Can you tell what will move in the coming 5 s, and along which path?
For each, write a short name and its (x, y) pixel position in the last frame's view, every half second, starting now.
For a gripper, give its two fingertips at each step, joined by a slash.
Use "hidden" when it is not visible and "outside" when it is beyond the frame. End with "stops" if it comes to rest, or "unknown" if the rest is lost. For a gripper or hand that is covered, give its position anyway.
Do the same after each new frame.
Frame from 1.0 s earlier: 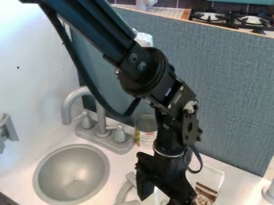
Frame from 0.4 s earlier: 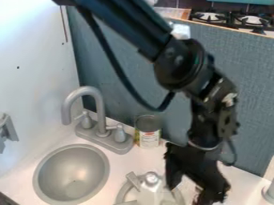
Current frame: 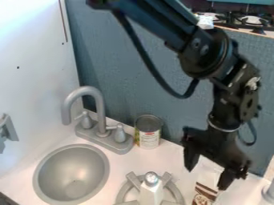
white and brown milk carton: (207, 190) (207, 190) (207, 190) (208, 190) (210, 185) (214, 174) (171, 179) (116, 188) (99, 192) (91, 194) (94, 192)
black robot gripper: (189, 172)/(221, 190) (189, 165)/(221, 178) (194, 170)/(225, 180) (196, 172)/(227, 182) (195, 174)/(226, 185) (199, 165)/(229, 175) (155, 174)/(185, 185) (100, 188)/(130, 201) (83, 191)/(110, 203) (75, 192)/(99, 203) (79, 184)/(102, 197)

